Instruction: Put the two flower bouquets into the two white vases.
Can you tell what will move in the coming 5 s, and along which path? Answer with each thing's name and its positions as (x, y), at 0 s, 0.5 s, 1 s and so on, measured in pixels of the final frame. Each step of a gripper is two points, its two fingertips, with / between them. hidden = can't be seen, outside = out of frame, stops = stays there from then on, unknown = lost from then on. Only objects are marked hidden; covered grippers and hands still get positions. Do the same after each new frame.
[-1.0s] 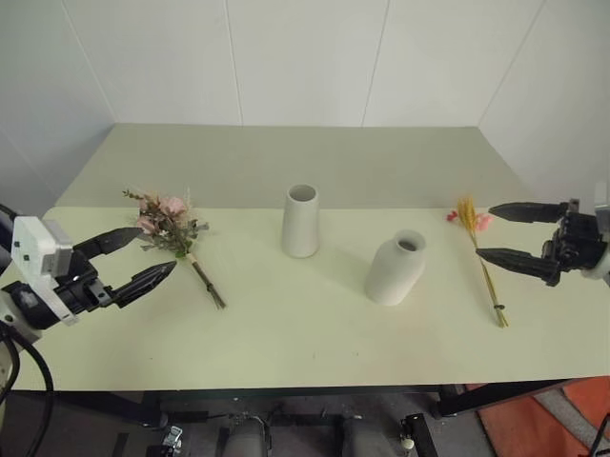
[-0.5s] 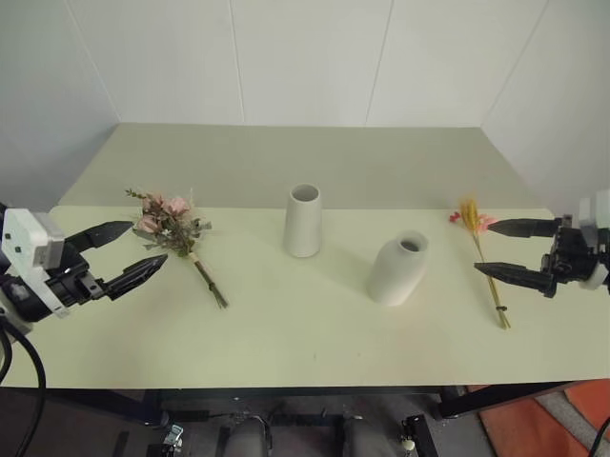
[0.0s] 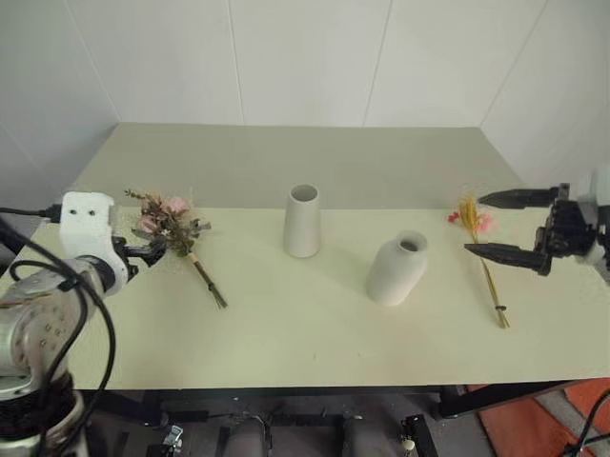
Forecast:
pink rose bouquet: (176, 235) (176, 235) (178, 234) (177, 210) (159, 121) (214, 48) (246, 60) (260, 87) (273, 112) stops
left gripper: (152, 248)/(167, 247) (167, 253)/(195, 257) (180, 257)/(213, 252) (184, 235)/(196, 233) (173, 158)/(181, 156) (225, 65)/(231, 64) (258, 80)/(271, 82) (270, 118)/(295, 124) (279, 149)/(309, 164) (234, 173)/(248, 207) (230, 206)/(229, 256)
right gripper: (477, 200)/(463, 246) (456, 195)/(446, 239) (468, 204)/(455, 248) (474, 208)/(460, 251) (485, 213)/(469, 255) (503, 227)/(483, 266) (507, 230)/(485, 269) (510, 227)/(486, 265) (509, 226)/(485, 264) (506, 224)/(476, 247) (488, 208)/(463, 250)

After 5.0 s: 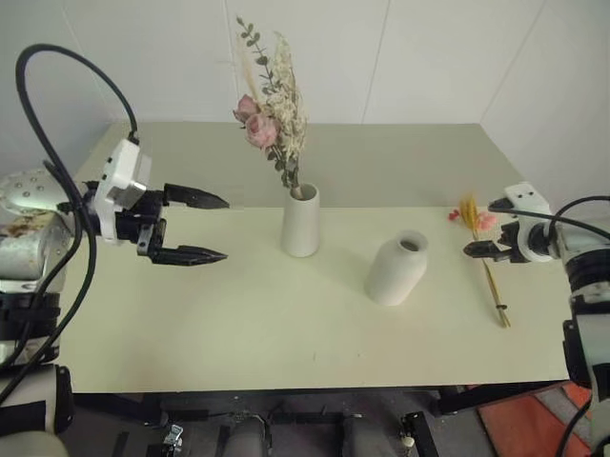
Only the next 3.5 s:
yellow wheat bouquet with pink flowers: (478, 249) (470, 245) (476, 238) (520, 59) (484, 81) (461, 107) (444, 139) (428, 171)
left gripper: (230, 206)/(229, 256) (231, 210)/(226, 264) (228, 216)/(226, 269) (211, 195)/(213, 248) (208, 208)/(212, 257) (207, 208)/(212, 256) (201, 206)/(209, 254) (195, 204)/(206, 252)
right gripper: (488, 208)/(463, 250) (475, 223)/(461, 261) (478, 218)/(473, 248) (501, 97)/(494, 97) (463, 123)/(456, 123) (439, 157)/(432, 158) (471, 183)/(455, 196) (503, 209)/(479, 234)

